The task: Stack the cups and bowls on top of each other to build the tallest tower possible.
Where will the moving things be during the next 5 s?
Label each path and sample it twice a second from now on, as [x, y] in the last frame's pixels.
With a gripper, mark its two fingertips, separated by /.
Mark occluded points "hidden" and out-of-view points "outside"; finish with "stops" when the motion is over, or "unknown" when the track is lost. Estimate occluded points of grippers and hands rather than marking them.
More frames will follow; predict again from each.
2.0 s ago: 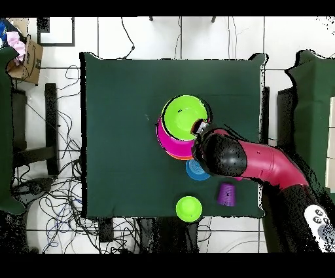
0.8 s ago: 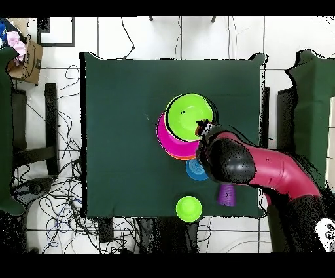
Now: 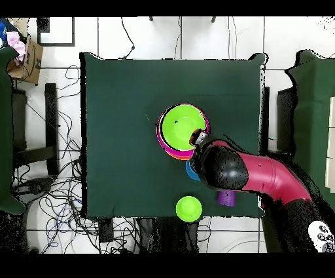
large green bowl: [183, 127] [181, 129] [178, 132] [184, 133] [189, 133] [188, 132] [187, 132] [189, 130] [196, 126] stops
gripper: [204, 133]/[204, 133] [202, 135]/[202, 135] [199, 138]/[199, 138] [204, 139]/[204, 139] [209, 140]/[209, 140] [209, 138]/[209, 138] [206, 140]/[206, 140] [207, 137]/[207, 137] [214, 136]/[214, 136] stops

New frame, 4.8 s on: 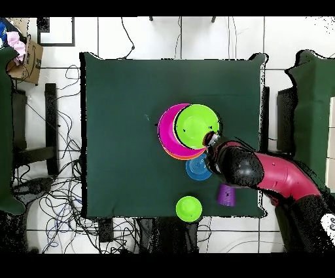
gripper: [214, 135]/[214, 135] [214, 137]/[214, 137] [216, 138]/[216, 138] [216, 138]/[216, 138] [211, 138]/[211, 138] [209, 138]/[211, 139] [205, 136]/[215, 141] [205, 135]/[215, 140] [213, 135]/[223, 140] [218, 135]/[228, 141] [217, 133]/[228, 140]

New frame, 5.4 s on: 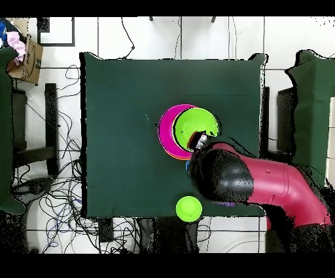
gripper: [203, 133]/[215, 139] [194, 133]/[206, 138] [186, 137]/[198, 142] [178, 143]/[190, 148] [179, 145]/[190, 150] [174, 148]/[185, 153] [172, 152]/[182, 157] [175, 158]/[185, 163] [176, 161]/[186, 166] [173, 166]/[183, 170] [173, 165]/[183, 169]

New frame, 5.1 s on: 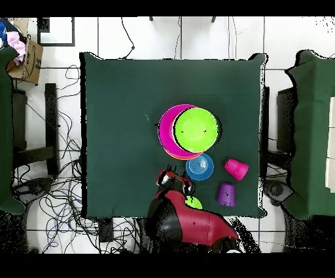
gripper: [173, 165]/[183, 170] [174, 172]/[184, 176] [174, 177]/[183, 181] [175, 181]/[184, 185] [175, 182]/[184, 187] [173, 186]/[181, 190] [172, 189]/[180, 193] [176, 192]/[176, 192] [178, 190]/[178, 190] [177, 182]/[186, 187] [177, 183]/[186, 187]

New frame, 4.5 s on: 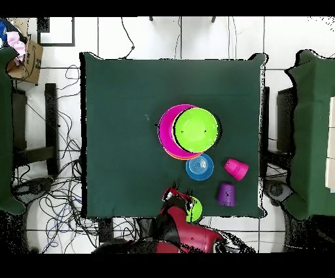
gripper: [177, 182]/[186, 187] [177, 182]/[186, 187] [175, 185]/[184, 190] [174, 190]/[182, 194] [173, 195]/[182, 199] [171, 201]/[180, 206] [171, 202]/[180, 207] [171, 206]/[180, 210] [170, 208]/[179, 213] [171, 206]/[180, 211] [175, 206]/[183, 211]

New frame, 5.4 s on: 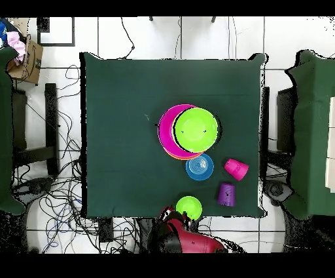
gripper: [174, 206]/[183, 211] [174, 206]/[183, 211] [173, 208]/[182, 212] [173, 208]/[182, 213] [175, 204]/[183, 209] [176, 201]/[185, 206] [176, 200]/[185, 205] [175, 202]/[183, 206] [178, 204]/[178, 204] [178, 204]/[178, 204] [181, 197]/[181, 197]

